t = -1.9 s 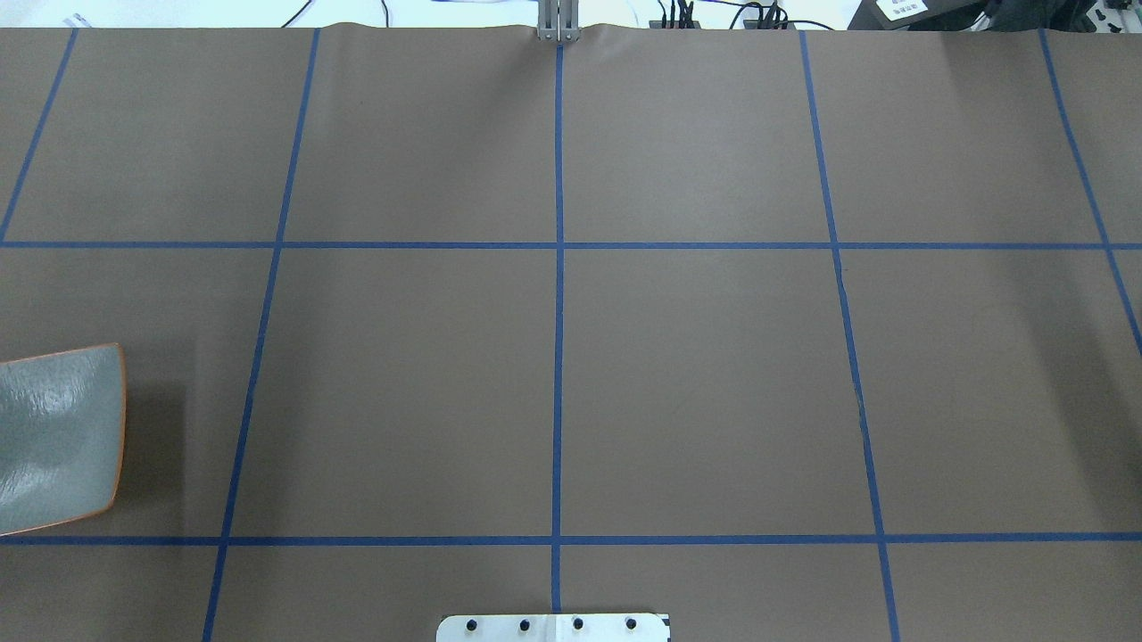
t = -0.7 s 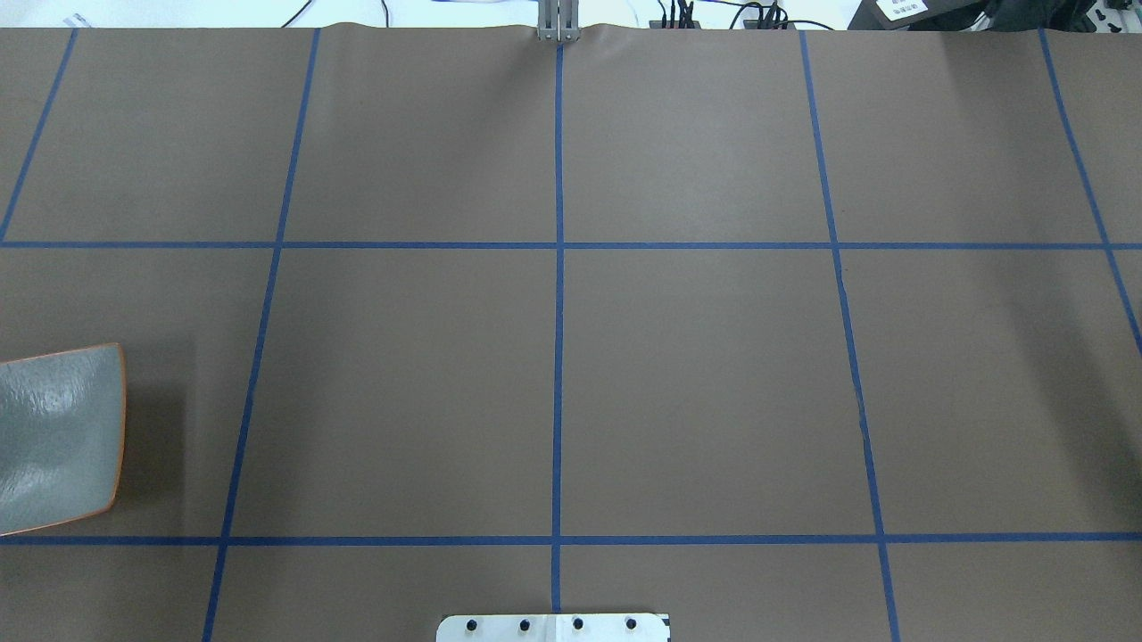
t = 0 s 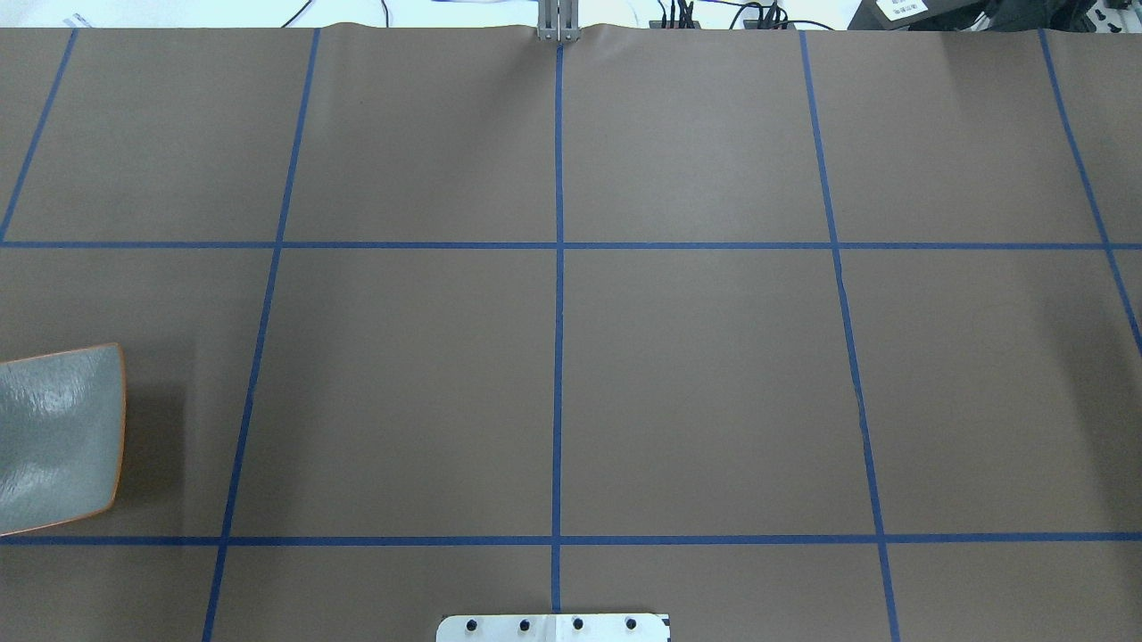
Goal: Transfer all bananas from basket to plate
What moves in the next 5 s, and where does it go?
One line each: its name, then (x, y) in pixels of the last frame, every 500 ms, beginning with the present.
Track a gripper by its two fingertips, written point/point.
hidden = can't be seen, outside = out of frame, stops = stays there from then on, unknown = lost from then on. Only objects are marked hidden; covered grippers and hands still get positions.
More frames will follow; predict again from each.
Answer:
greenish-yellow banana: hidden hidden hidden hidden hidden hidden hidden (1049, 109) (930, 108) (762, 135) (621, 172)
robot's left gripper: outside outside outside outside outside outside outside outside outside (86, 130)/(139, 144) (251, 157)/(301, 149)
robot's right gripper: outside outside outside outside outside outside outside (1107, 120)/(1139, 115) (909, 103)/(940, 109) (741, 119)/(771, 134) (604, 153)/(635, 173)

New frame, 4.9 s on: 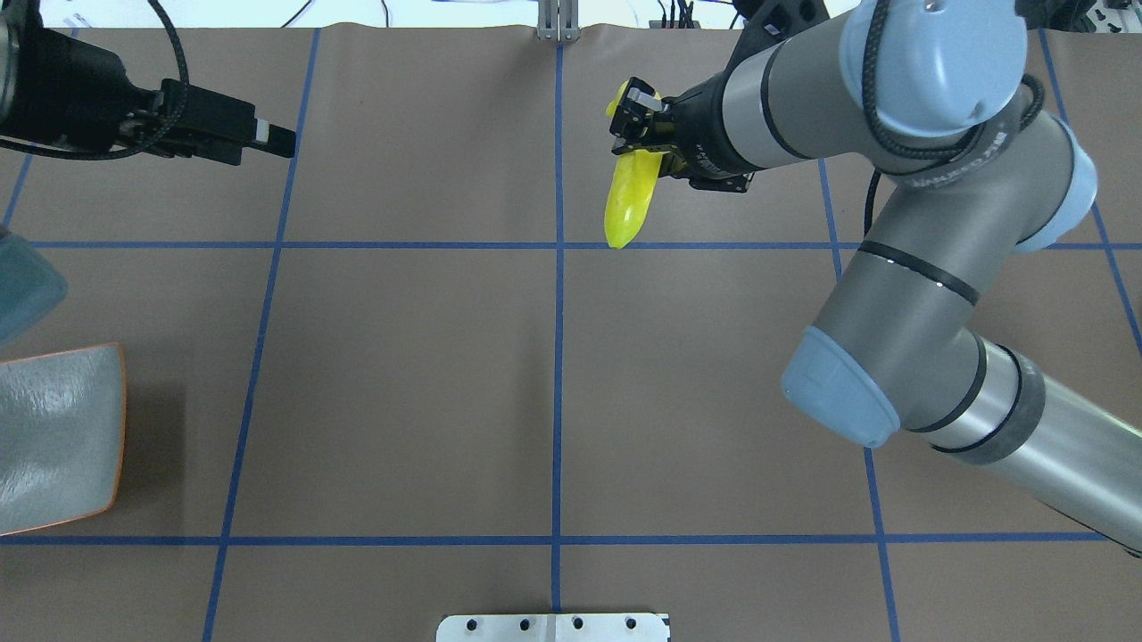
greenish-yellow banana: (632, 169) (544, 190) (496, 204) (471, 207) (448, 211) (430, 214) (423, 216) (417, 221) (359, 253) (203, 336) (93, 389)
robot's left gripper: (240, 153)/(289, 147) (307, 199)/(355, 192) (342, 235)/(383, 223) (368, 261)/(409, 251) (377, 261)/(416, 252) (387, 265)/(424, 257) (407, 266)/(424, 263) (401, 268)/(418, 265) (330, 305)/(345, 303) (171, 386)/(183, 391) (35, 445)/(48, 457)
robot's right gripper: (616, 149)/(648, 169) (526, 168)/(556, 195) (487, 183)/(515, 212) (460, 183)/(488, 214) (437, 189)/(467, 221) (415, 191)/(446, 224) (414, 191)/(445, 224) (417, 158)/(478, 216) (482, 156)/(556, 216) (642, 156)/(716, 197) (798, 160)/(874, 176)

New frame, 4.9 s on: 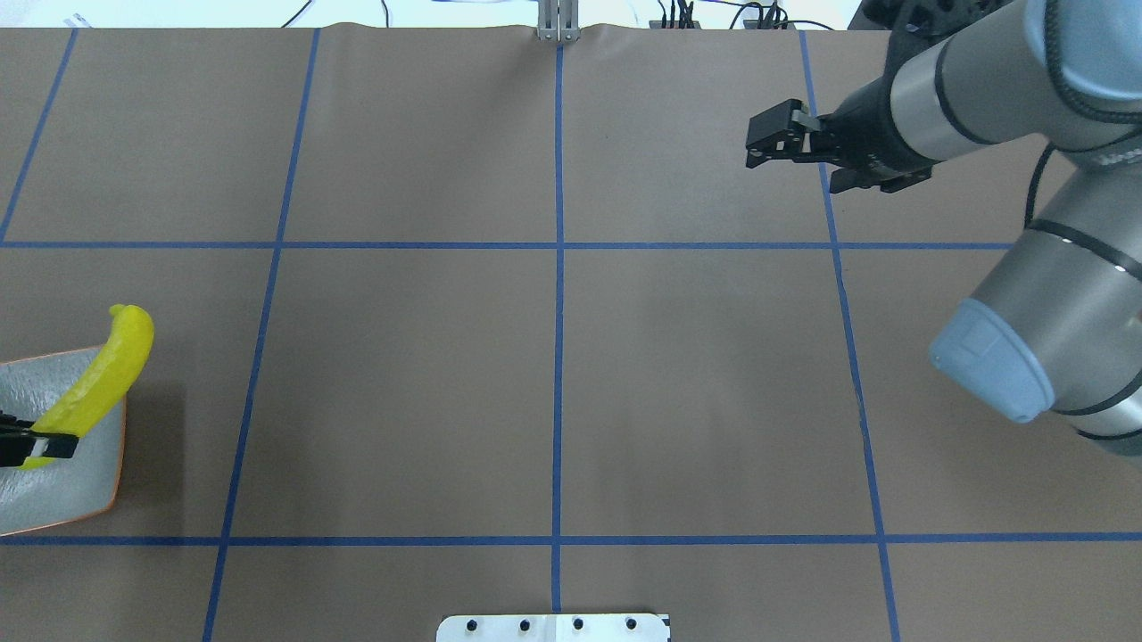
greenish-yellow banana: (95, 387) (79, 404) (63, 421) (47, 438) stops
robot's left gripper: (46, 441)/(60, 452) outside/(3, 466) outside outside outside outside outside outside outside stops
robot's right gripper: (779, 161)/(854, 180) (981, 151)/(1060, 143) (1130, 159)/outside outside outside outside outside outside outside outside outside

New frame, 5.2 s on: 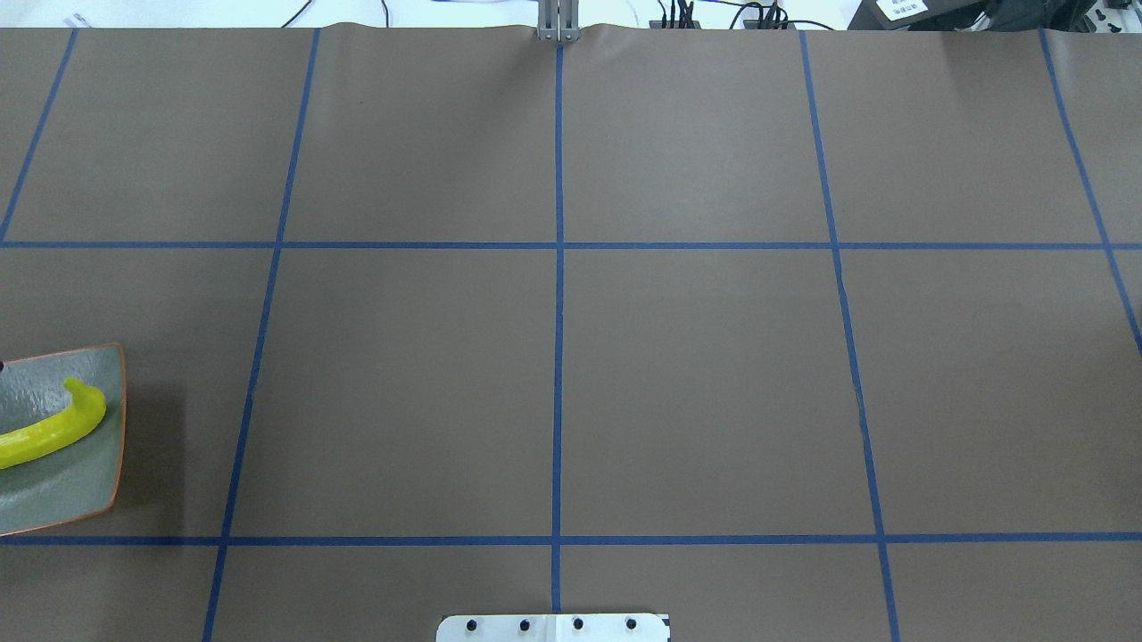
yellow banana with dark tip: hidden hidden hidden hidden (807, 107) (729, 132) (600, 174) (522, 206) (480, 225) (458, 231) (455, 232)
robot's left gripper: outside/(0, 371) outside/(1, 370) (8, 294)/(31, 330) (60, 238)/(86, 261) (148, 182)/(178, 188) (289, 180)/(320, 162) (366, 213)/(399, 198) (400, 244)/(434, 234) (415, 258)/(449, 250) (425, 268)/(456, 263) (441, 275)/(457, 274)
robot's right gripper: outside outside outside (1125, 83)/outside (882, 66)/(903, 96) (709, 102)/(732, 134) (591, 134)/(621, 166) (518, 164)/(551, 195) (478, 179)/(514, 210) (458, 182)/(495, 214) (455, 181)/(493, 212)

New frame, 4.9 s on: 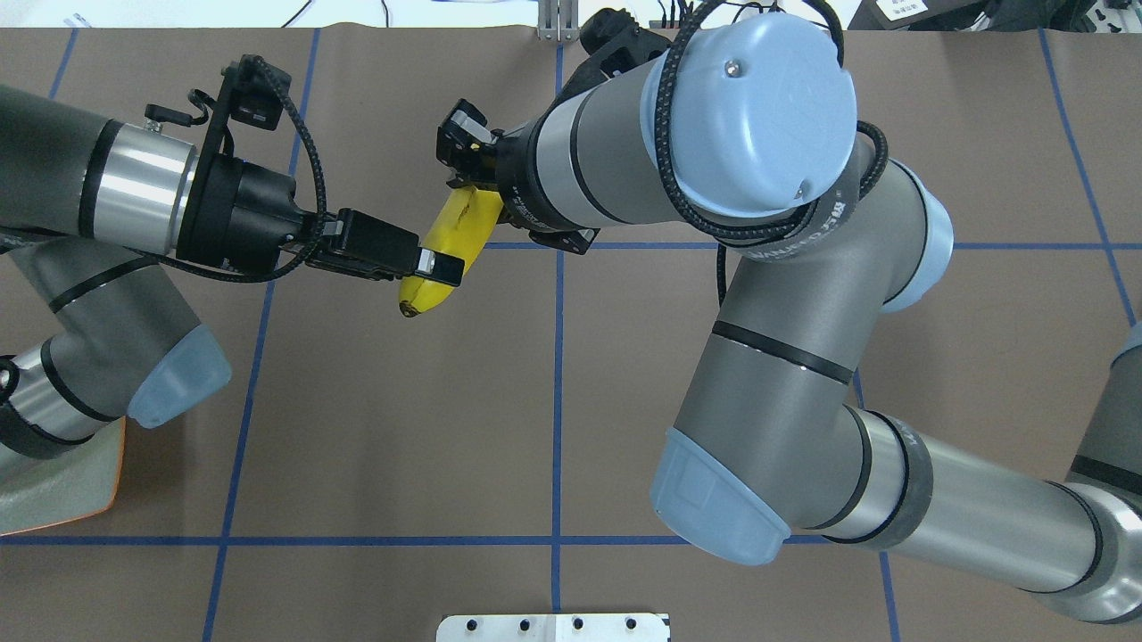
yellow banana with dark tip: (457, 232) (442, 233) (326, 286) (199, 345) (93, 412) (62, 444) (48, 456) stops
robot's left gripper: (442, 275)/(458, 273) (428, 279)/(443, 277) (305, 314)/(317, 319) (162, 373)/(170, 395) (45, 446)/(45, 478) (5, 470)/outside outside outside (32, 359)/(34, 424) (66, 329)/(69, 392) (72, 323)/(76, 386)
robot's right gripper: (455, 181)/(493, 213) (457, 150)/(536, 209) (584, 139)/(661, 189) (724, 128)/(799, 163) (872, 106)/(946, 127) (1005, 73)/(1077, 86) (1070, 70)/outside (1110, 75)/outside outside outside outside

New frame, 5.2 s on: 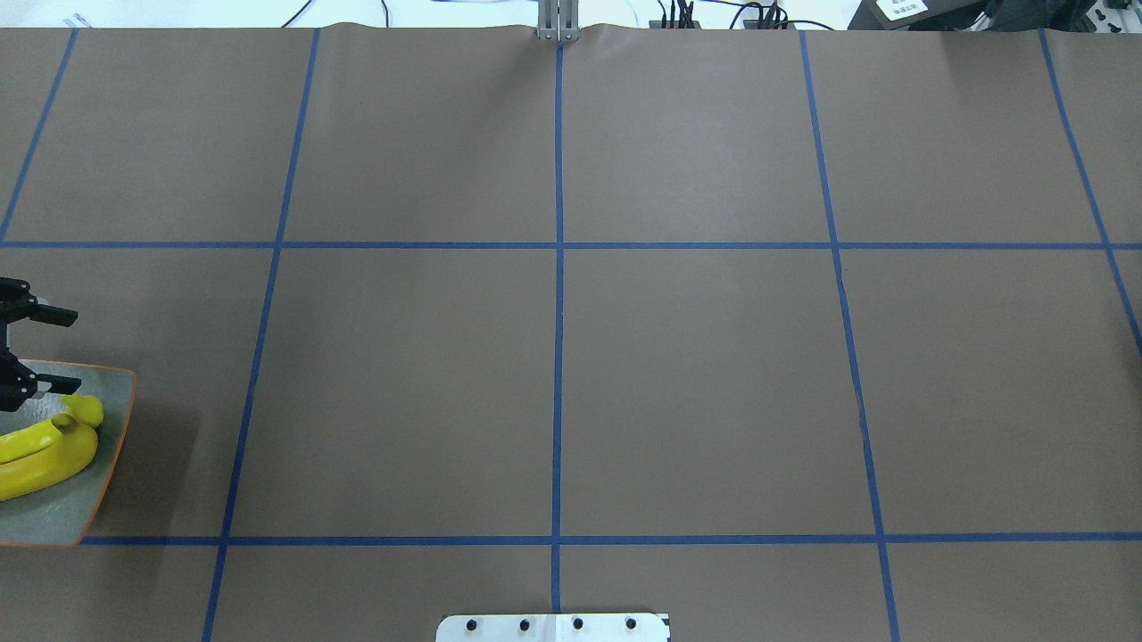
yellow banana with dark tip: hidden hidden hidden hidden hidden hidden hidden hidden (1134, 98) (993, 81) (839, 64)
robot's left gripper: (75, 321)/(78, 384) (77, 320)/(80, 383) (83, 314)/(86, 378) (92, 307)/(95, 370) (95, 305)/(99, 367) (95, 305)/(99, 367) (94, 306)/(99, 367) (113, 289)/(126, 339) (172, 240)/(196, 262) (239, 199)/(270, 200) (328, 211)/(364, 188)
robot's right gripper: outside outside outside outside outside outside outside outside outside (984, 89)/(1006, 109) (815, 73)/(836, 98)

